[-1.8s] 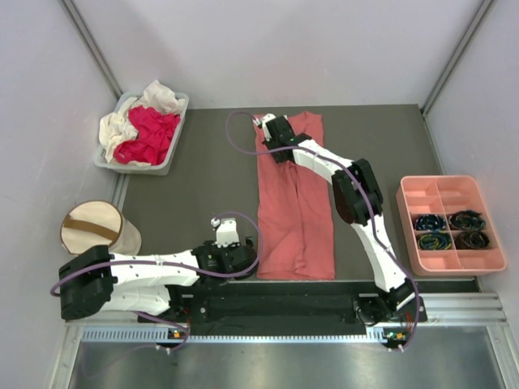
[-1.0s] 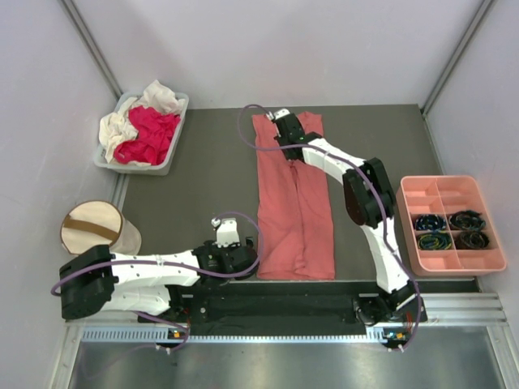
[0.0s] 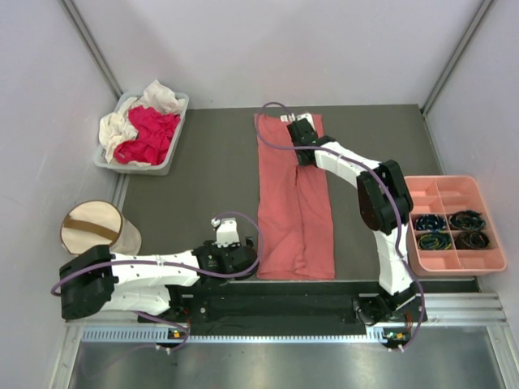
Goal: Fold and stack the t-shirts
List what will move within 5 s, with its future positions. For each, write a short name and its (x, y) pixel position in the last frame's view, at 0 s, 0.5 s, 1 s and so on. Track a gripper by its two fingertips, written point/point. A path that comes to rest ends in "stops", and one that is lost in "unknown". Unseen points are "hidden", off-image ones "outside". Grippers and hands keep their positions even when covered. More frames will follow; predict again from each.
robot's right gripper: (308, 160)/(315, 158) (305, 151)/(322, 148) (291, 133)/(309, 130) (289, 129)/(306, 126) (293, 138)/(310, 132) (301, 136)/(319, 131) (327, 133)/(345, 131) (325, 124)/(346, 124) (282, 129)/(300, 127) (278, 138)/(295, 138) (295, 138)/(316, 138)

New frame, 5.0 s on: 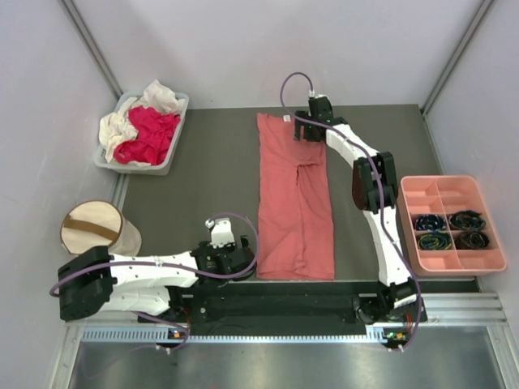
robot's left gripper: (219, 260)/(247, 257) (220, 255)/(248, 253) (215, 201)/(242, 195) (245, 152)/(270, 151) (245, 150)/(267, 148) (256, 142)/(271, 142) (263, 143)/(263, 143) (258, 137)/(263, 136) (232, 152)/(254, 147) (240, 219)/(265, 216) (231, 257)/(257, 255)
robot's right gripper: (296, 138)/(317, 138) (316, 137)/(339, 139) (323, 156)/(347, 160) (329, 166)/(353, 171) (330, 173)/(354, 179) (330, 176)/(355, 182) (331, 178)/(356, 184) (332, 180)/(356, 186) (335, 187)/(360, 193) (324, 232)/(348, 238) (324, 257)/(346, 264)

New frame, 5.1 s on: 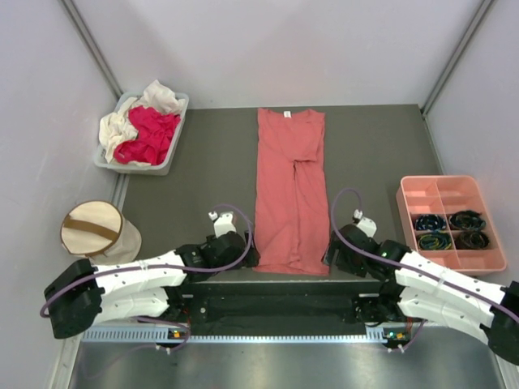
salmon red t-shirt: (291, 193) (291, 193) (291, 193) (291, 190) (291, 183) (291, 170) (291, 164) (292, 160) stops
robot's left gripper: (233, 258)/(259, 256) (247, 259)/(265, 258) (253, 261)/(260, 260) (260, 260)/(260, 260) (265, 237)/(265, 237) (260, 192)/(260, 192) (273, 168)/(273, 168) (268, 162)/(268, 162) (264, 161)/(264, 161) (236, 150)/(259, 145) (224, 172)/(247, 164)
robot's right gripper: (324, 259)/(345, 266) (316, 263)/(330, 267) (316, 266)/(326, 270) (326, 267)/(326, 267) (315, 230)/(315, 230) (322, 196)/(322, 196) (310, 171)/(310, 171) (320, 161)/(320, 161) (318, 158)/(318, 158) (326, 152)/(343, 157) (335, 169)/(354, 176)

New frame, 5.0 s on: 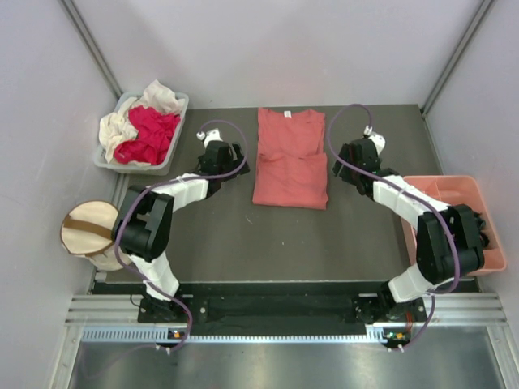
salmon red t-shirt: (291, 159) (291, 159) (291, 159) (291, 159) (291, 159) (291, 159) (291, 159) (291, 159) (291, 160) (288, 170) (282, 193)
robot's left gripper: (224, 172)/(247, 164) (233, 200)/(254, 193) (246, 196)/(254, 194) (254, 196)/(258, 195) (237, 201)/(253, 196) (241, 204)/(258, 200) (242, 202)/(263, 197) (255, 199)/(262, 197) (259, 199)/(259, 199) (258, 211)/(258, 211) (255, 249)/(255, 249)
robot's right gripper: (335, 169)/(354, 176) (323, 204)/(341, 211) (316, 196)/(332, 203) (316, 197)/(328, 203) (315, 197)/(327, 202) (314, 197)/(326, 202) (314, 197)/(326, 202) (314, 197)/(326, 202) (320, 203)/(320, 203) (323, 211)/(323, 211) (324, 240)/(324, 240)

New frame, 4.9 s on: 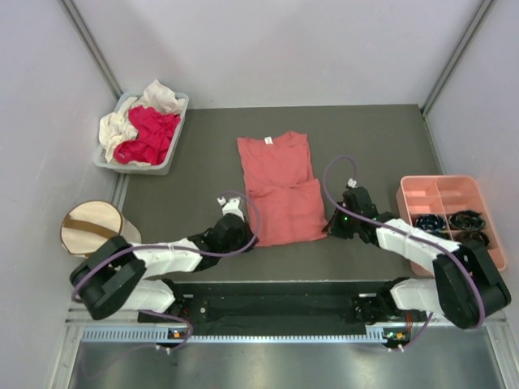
salmon red t-shirt: (281, 191) (282, 197) (282, 203) (282, 194) (283, 187) stops
robot's left gripper: (257, 240)/(257, 240) (247, 264)/(247, 264) (246, 236)/(246, 236) (243, 195)/(243, 195) (257, 166)/(257, 166) (255, 162)/(255, 162) (224, 153)/(240, 148) (217, 159)/(239, 152) (231, 167)/(254, 164) (271, 160)/(292, 163) (272, 158)/(293, 160)
robot's right gripper: (325, 230)/(325, 230) (321, 264)/(321, 264) (322, 237)/(322, 237) (323, 197)/(323, 197) (317, 164)/(317, 164) (314, 157)/(314, 157) (324, 140)/(342, 149) (333, 162)/(351, 171) (318, 195)/(337, 203) (313, 213)/(332, 220) (296, 219)/(315, 225)

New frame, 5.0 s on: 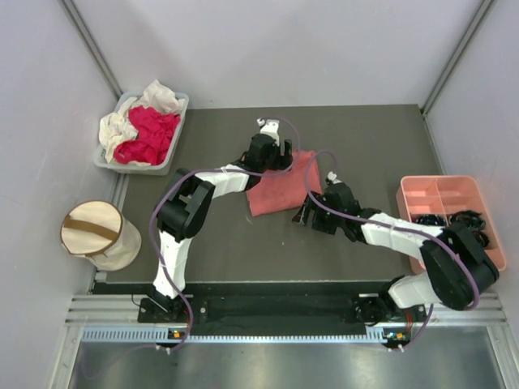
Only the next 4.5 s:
salmon red t-shirt: (283, 183) (283, 183) (281, 184) (278, 186) (273, 190) (279, 198) stops
robot's left gripper: (270, 155)/(291, 158) (261, 139)/(282, 140) (259, 150)/(279, 150) (239, 166)/(260, 163) (232, 192)/(253, 187) (219, 218)/(242, 212) (225, 186)/(250, 182) (252, 188)/(274, 189) (252, 202)/(270, 203) (260, 205)/(266, 206)
robot's right gripper: (293, 219)/(312, 225) (283, 210)/(300, 215) (281, 203)/(299, 209) (281, 196)/(298, 203) (289, 183)/(306, 191) (299, 183)/(317, 190) (307, 193)/(326, 200) (308, 198)/(327, 205) stops

